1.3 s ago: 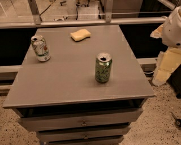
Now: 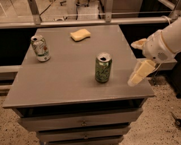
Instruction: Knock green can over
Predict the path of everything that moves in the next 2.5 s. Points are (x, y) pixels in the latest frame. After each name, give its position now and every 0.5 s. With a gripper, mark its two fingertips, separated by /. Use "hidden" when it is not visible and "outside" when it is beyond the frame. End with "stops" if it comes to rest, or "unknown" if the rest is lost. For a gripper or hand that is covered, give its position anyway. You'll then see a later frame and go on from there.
green can: (103, 68) (103, 68) (103, 68) (100, 67) (91, 65) (81, 62)
robot gripper: (132, 45)/(130, 84) (123, 48)/(120, 84) (113, 47)/(110, 82) (104, 44)/(101, 78) (99, 37)/(96, 71) (93, 31)/(91, 65)

